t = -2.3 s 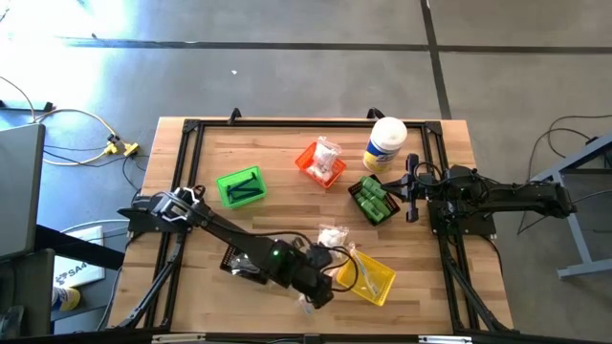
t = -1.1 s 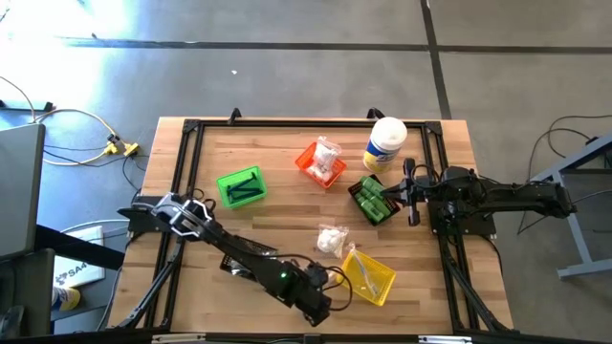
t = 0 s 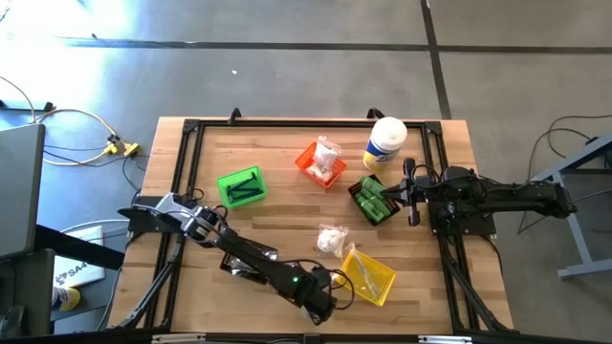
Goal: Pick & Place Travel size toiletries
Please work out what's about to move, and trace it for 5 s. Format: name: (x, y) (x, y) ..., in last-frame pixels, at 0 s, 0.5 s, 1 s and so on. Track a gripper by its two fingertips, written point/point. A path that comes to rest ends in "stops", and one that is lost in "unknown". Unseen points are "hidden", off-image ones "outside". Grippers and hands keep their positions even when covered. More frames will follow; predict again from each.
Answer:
pink toothbrush in clear wrapper: hidden hidden hidden hidden hidden (303, 228) (328, 233) (352, 233) (350, 224) (332, 212) (317, 197)
robot's left gripper: (311, 290)/(315, 297) (311, 291)/(313, 294) (311, 292)/(313, 294) (308, 287)/(309, 289) (292, 260)/(293, 262) (293, 225)/(294, 227) (319, 245)/(320, 246) (342, 233)/(342, 235) (354, 231)/(354, 233) (334, 218)/(335, 219) (320, 203)/(320, 205)

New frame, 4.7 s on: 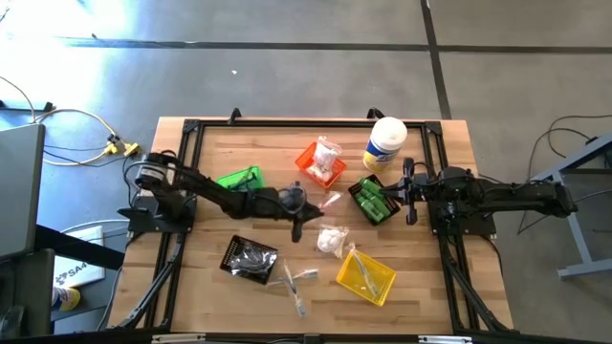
robot's left gripper: (326, 212)/(326, 214) (320, 201)/(320, 203) (320, 201)/(320, 203) (320, 201)/(320, 203) (320, 202)/(320, 203) (319, 202)/(319, 204) (319, 203)/(319, 204) (319, 203)/(319, 205) (319, 203)/(319, 205) (319, 199)/(319, 208) (315, 196)/(315, 207)
robot's right gripper: (379, 192)/(379, 191) (375, 190)/(375, 190) (361, 196)/(361, 196) (349, 203)/(349, 203) (338, 199)/(338, 196) (323, 208)/(324, 192) (314, 208)/(314, 193) (314, 203)/(314, 197) (314, 202)/(314, 198) (314, 202)/(314, 199) (322, 197)/(323, 194)

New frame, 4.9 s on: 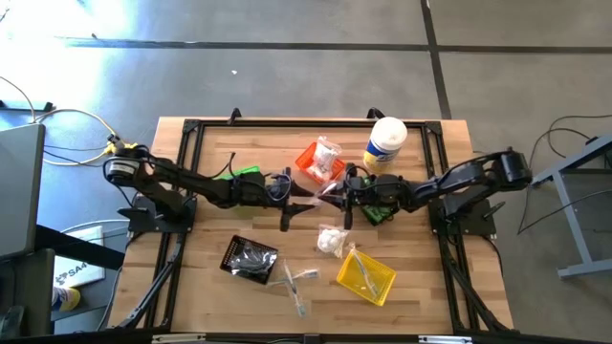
pink toothbrush in clear wrapper: (322, 195) (342, 204) (358, 233) (361, 252) (364, 271) stops
robot's right gripper: (319, 197)/(319, 194) (341, 205)/(341, 203) (361, 240)/(360, 238) (368, 259)/(368, 257) (365, 277)/(365, 275) (367, 280)/(366, 273) (371, 268)/(369, 261) (369, 249)/(365, 241) (361, 228)/(358, 220) (360, 206)/(358, 197) (361, 189)/(360, 179)

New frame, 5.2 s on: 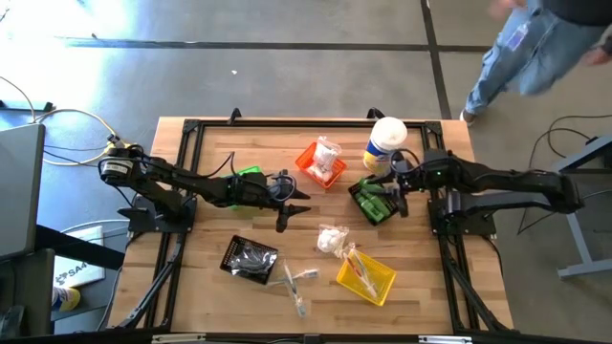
bag of cotton balls: (332, 239) (332, 239) (332, 239) (332, 239) (332, 239) (333, 240) (335, 242) (336, 243) (333, 240) (323, 222) (318, 191)
robot's left gripper: (311, 199)/(311, 209) (308, 202)/(308, 211) (310, 211)/(310, 220) (306, 209)/(310, 215) (315, 219)/(319, 224) (319, 225)/(323, 230) (324, 230)/(328, 235) (326, 232)/(326, 233) (328, 229)/(328, 229) (321, 214)/(321, 214) (318, 190)/(318, 190)

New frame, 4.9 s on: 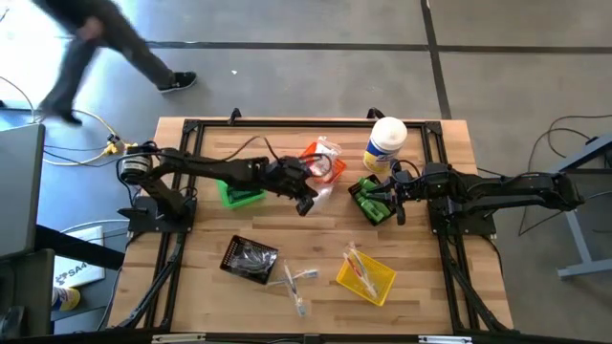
bag of cotton balls: (318, 195) (320, 174) (319, 171) (322, 156) stops
robot's left gripper: (318, 196)/(318, 196) (320, 169)/(320, 169) (316, 165)/(316, 165) (311, 145)/(311, 145) (312, 144)/(312, 144) (314, 150)/(314, 150) (317, 141)/(322, 149) (312, 153)/(317, 162) (337, 182)/(338, 186) (326, 221)/(326, 221) (314, 239)/(314, 239)

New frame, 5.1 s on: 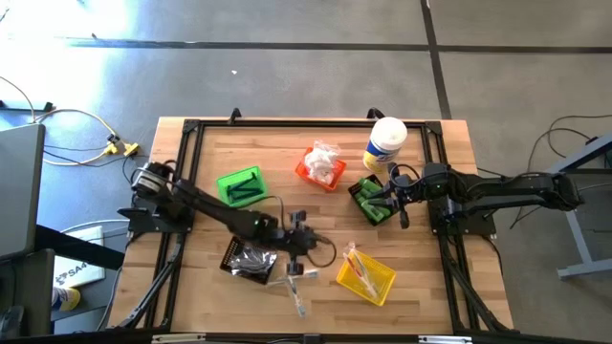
robot's left gripper: (316, 244)/(316, 244) (319, 246)/(319, 246) (302, 242)/(302, 242) (300, 242)/(300, 242) (301, 242)/(301, 242) (302, 242)/(302, 242) (302, 242)/(302, 242) (303, 242)/(303, 242) (298, 258)/(298, 258) stops

